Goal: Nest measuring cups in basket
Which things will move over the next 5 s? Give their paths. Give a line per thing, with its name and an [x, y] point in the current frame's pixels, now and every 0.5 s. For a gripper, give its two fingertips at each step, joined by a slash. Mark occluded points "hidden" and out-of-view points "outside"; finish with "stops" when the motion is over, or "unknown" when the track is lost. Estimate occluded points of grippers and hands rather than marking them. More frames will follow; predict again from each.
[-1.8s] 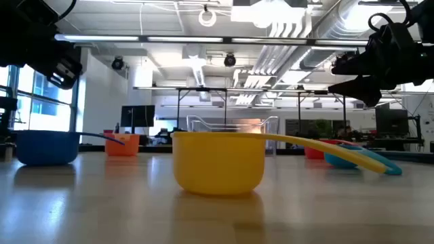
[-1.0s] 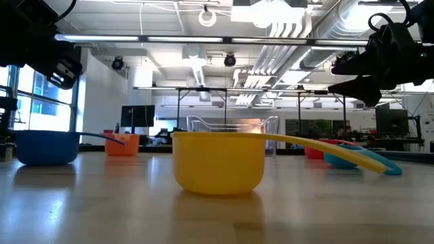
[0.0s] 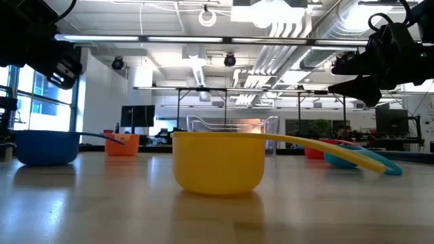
robot's left gripper: [68, 46]/[56, 37] [68, 46]/[56, 37] [73, 47]/[62, 38] [75, 48]/[64, 39] [96, 56]/[93, 46] [102, 59]/[99, 50] [104, 60]/[101, 52] [111, 56]/[110, 44] [107, 13]/[107, 2] outside [157, 26]/[163, 21]

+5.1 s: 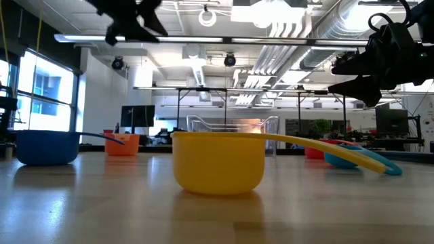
orange measuring cup: [122, 144] [122, 144] [122, 144] [122, 144] [122, 144] [123, 144] [132, 144] [158, 133] [159, 138] [161, 143] [163, 146]
robot's left gripper: [160, 43]/[168, 38] [146, 92]/[154, 89] [124, 107]/[132, 105] [111, 122]/[119, 121] [106, 136]/[114, 137] [112, 138]/[114, 138] [121, 136]/[122, 136] [147, 128]/[147, 128] [146, 130]/[146, 130] [149, 139]/[150, 138] [156, 139]/[159, 138]

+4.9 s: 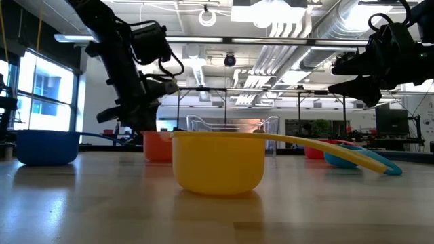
robot's left gripper: [151, 141]/[155, 140] [159, 137]/[163, 135] [166, 113]/[170, 110] [183, 68]/[185, 64] [182, 40]/[183, 36] [182, 39]/[183, 34] [182, 37]/[184, 32] [183, 34]/[184, 29] [183, 34]/[184, 30] [182, 38]/[183, 33] [181, 39]/[182, 35]
robot's right gripper: [330, 74]/[327, 90] [330, 74]/[327, 90] [330, 74]/[327, 90] [330, 76]/[327, 89] [328, 49]/[324, 70] [328, 33]/[326, 58] [339, 13]/[336, 39] [324, 21]/[334, 37] [327, 81]/[343, 86] [309, 109]/[323, 112] [315, 137]/[326, 135]

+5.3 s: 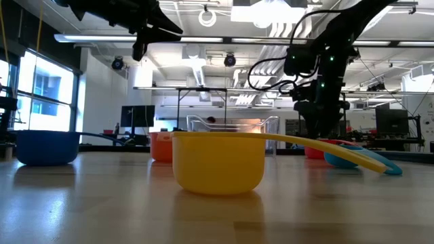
red measuring cup: [321, 149] [322, 148] [325, 135] [328, 123] [287, 87] [234, 63] [191, 48] [177, 66] [172, 105] [176, 116] [174, 123]
robot's left gripper: [181, 39]/[182, 35] [181, 39]/[182, 35] [181, 40]/[182, 35] [174, 54]/[176, 49] [156, 75]/[158, 72] [151, 71]/[153, 68] [139, 61]/[141, 58] [131, 68]/[133, 65] stops
robot's right gripper: [310, 142]/[321, 139] [316, 150]/[322, 148] [322, 150]/[323, 150] [314, 119]/[315, 119] [274, 79]/[274, 79] [222, 52]/[222, 52] [183, 37]/[183, 37] [165, 52]/[165, 52] [158, 95]/[158, 95] [163, 107]/[163, 107] [161, 113]/[163, 115]

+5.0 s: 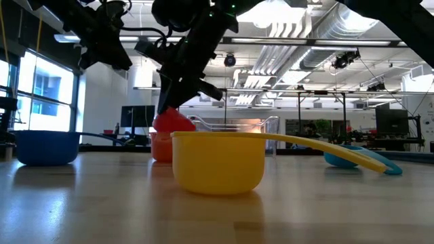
red measuring cup: [174, 123] [172, 139] [171, 142] stops
robot's left gripper: [129, 69]/[131, 67] [129, 69]/[131, 67] [123, 73]/[125, 70] [120, 79]/[122, 76] [120, 80]/[121, 77] [120, 80]/[121, 77] [120, 80]/[121, 77] [113, 78]/[115, 74] [82, 86]/[82, 83] [62, 85]/[59, 81] [62, 100]/[57, 95]
robot's right gripper: [161, 113]/[163, 115] [161, 113]/[165, 114] [198, 113]/[201, 114] [212, 131]/[215, 131] [204, 139]/[207, 139] [185, 136]/[189, 137] [177, 133]/[180, 134] [183, 94]/[186, 96] [196, 72]/[199, 74] [199, 74]/[201, 75] [206, 77]/[208, 78]

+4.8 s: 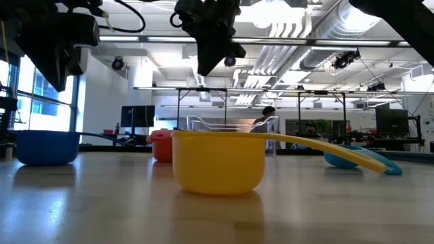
dark blue measuring cup: [50, 147] [50, 147] [50, 147] [54, 147] [92, 119] [138, 95] [167, 89] [171, 102] [170, 119] [170, 123] [172, 123]
robot's left gripper: [62, 91]/[57, 85] [67, 114]/[63, 111] [62, 137]/[58, 135] [61, 143]/[60, 143] [96, 121]/[96, 121] [150, 89]/[149, 89] [182, 77]/[182, 77] [186, 97]/[186, 97] [182, 110]/[182, 110] [183, 115]/[183, 115] [185, 113]/[183, 114]
robot's right gripper: [202, 75]/[204, 76] [212, 80]/[214, 81] [213, 81]/[214, 82] [213, 81]/[215, 82] [222, 64]/[223, 65] [226, 42]/[228, 43] [228, 44]/[230, 45] [229, 44]/[231, 45] [228, 43]/[230, 43] stops

